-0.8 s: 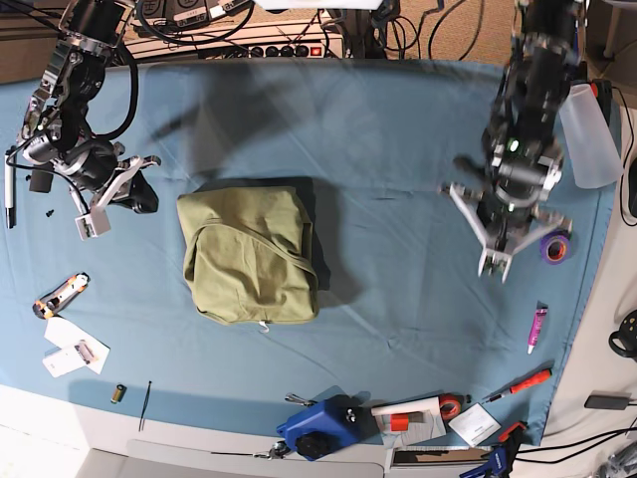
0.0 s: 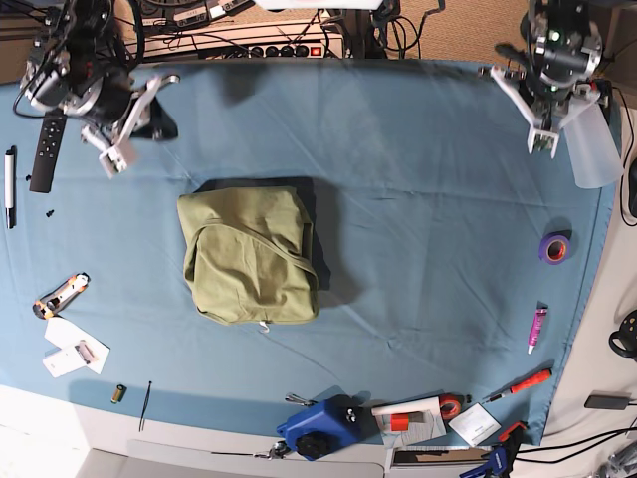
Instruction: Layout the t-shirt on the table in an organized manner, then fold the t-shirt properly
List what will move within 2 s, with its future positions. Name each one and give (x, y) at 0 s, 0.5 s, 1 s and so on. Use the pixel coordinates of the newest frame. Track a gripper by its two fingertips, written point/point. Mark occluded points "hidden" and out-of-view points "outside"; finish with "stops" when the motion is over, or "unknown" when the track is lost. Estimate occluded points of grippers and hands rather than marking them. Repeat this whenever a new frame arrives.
robot's left gripper: (535, 118)/(535, 118) (524, 28)/(524, 28) outside outside outside
robot's right gripper: (176, 121)/(176, 121) (177, 26)/(176, 26) outside outside outside

